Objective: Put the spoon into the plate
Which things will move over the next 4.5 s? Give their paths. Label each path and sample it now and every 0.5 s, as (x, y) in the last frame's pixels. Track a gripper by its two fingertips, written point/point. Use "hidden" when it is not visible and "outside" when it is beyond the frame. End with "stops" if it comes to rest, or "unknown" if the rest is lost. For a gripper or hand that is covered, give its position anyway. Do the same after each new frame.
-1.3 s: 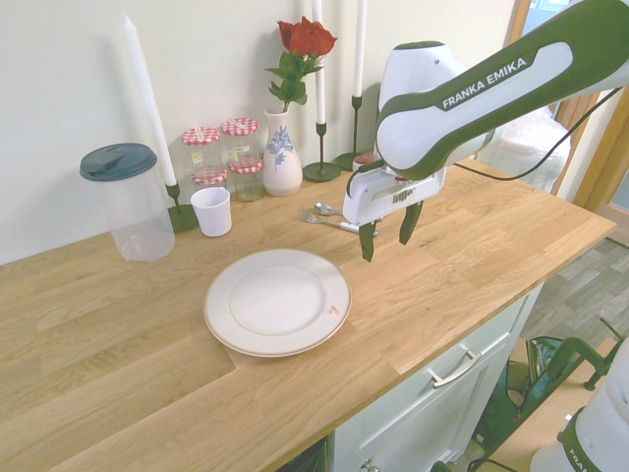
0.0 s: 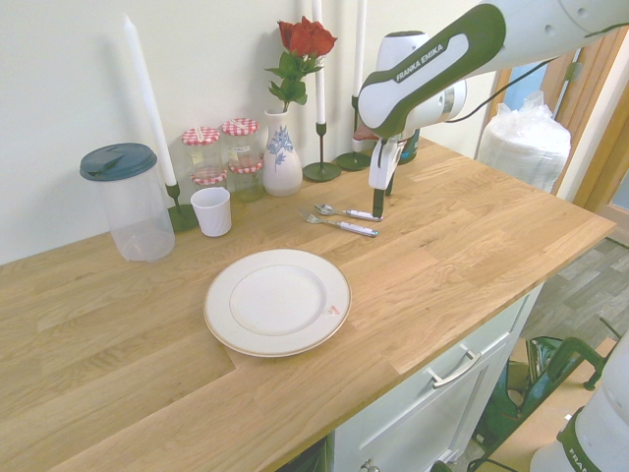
metal spoon with white handle: (348, 213) (348, 213) (348, 213) (348, 213) (348, 211) (347, 197) (344, 185) (317, 234) (289, 286) (279, 298)
white robot gripper with dark fingers: (377, 218)/(387, 197) (366, 222)/(376, 200) (358, 223)/(368, 204) (359, 220)/(366, 208) (361, 219)/(366, 213) (359, 206)/(364, 200) (355, 195)/(361, 189) (324, 247)/(333, 241) (295, 301)/(305, 295) (285, 314)/(295, 307)

